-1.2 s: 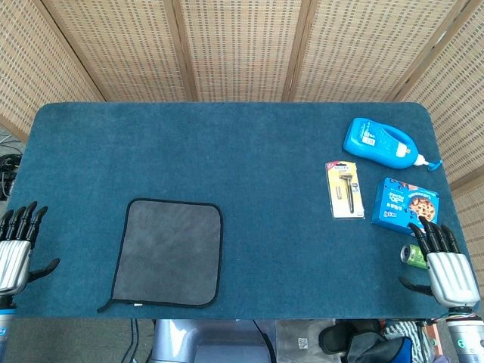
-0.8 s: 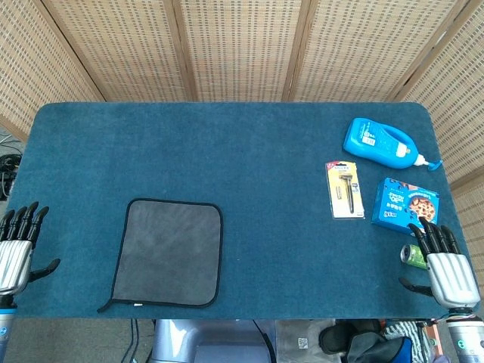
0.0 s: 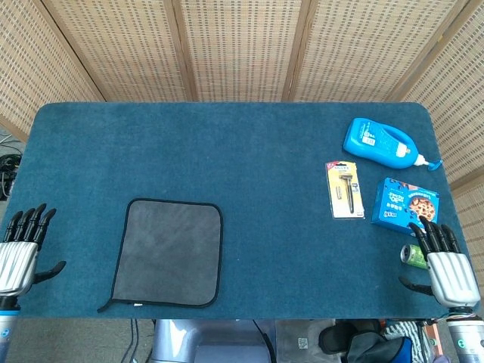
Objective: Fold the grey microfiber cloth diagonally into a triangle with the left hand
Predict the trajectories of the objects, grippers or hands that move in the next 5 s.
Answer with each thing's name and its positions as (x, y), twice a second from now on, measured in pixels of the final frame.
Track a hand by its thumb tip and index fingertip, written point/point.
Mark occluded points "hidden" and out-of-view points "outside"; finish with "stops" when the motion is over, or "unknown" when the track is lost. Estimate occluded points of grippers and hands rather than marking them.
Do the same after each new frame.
grey and green microfiber cloth: (169, 253) (169, 253) (169, 253) (169, 253) (169, 253) (169, 253) (169, 253) (169, 253) (169, 252) (171, 250) (176, 246)
left robot hand: (65, 262)/(55, 209) (100, 277)/(104, 225) (111, 296)/(123, 262) (111, 302)/(124, 277) (113, 301)/(126, 282) (114, 302)/(127, 284) (116, 302)/(129, 284) (118, 299)/(129, 283) (118, 296)/(125, 285) (120, 285)/(123, 277) (133, 258)/(136, 252)
right robot hand: (399, 277)/(409, 223) (399, 276)/(411, 222) (401, 275)/(414, 221) (402, 274)/(416, 220) (402, 273)/(417, 219) (403, 272)/(419, 218) (404, 271)/(421, 218) stops

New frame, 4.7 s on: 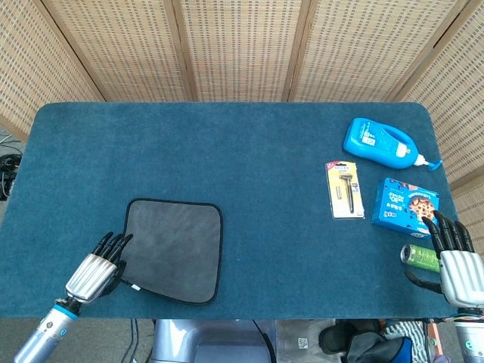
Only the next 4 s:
grey and green microfiber cloth: (172, 249) (178, 244) (185, 236) stops
left robot hand: (121, 278)/(123, 272) (141, 246)/(144, 239) (177, 212)/(182, 204) (200, 208)/(206, 204) (202, 209)/(211, 202) (196, 207)/(211, 188) (162, 222)/(179, 186) (97, 248)/(104, 207) (70, 265)/(70, 223)
right robot hand: (405, 271)/(422, 217) (407, 271)/(426, 217) (410, 270)/(430, 216) (412, 269)/(433, 216) (411, 270)/(432, 215) (413, 270)/(434, 215) (411, 273)/(430, 219) (408, 277)/(420, 223) (405, 278)/(416, 223)

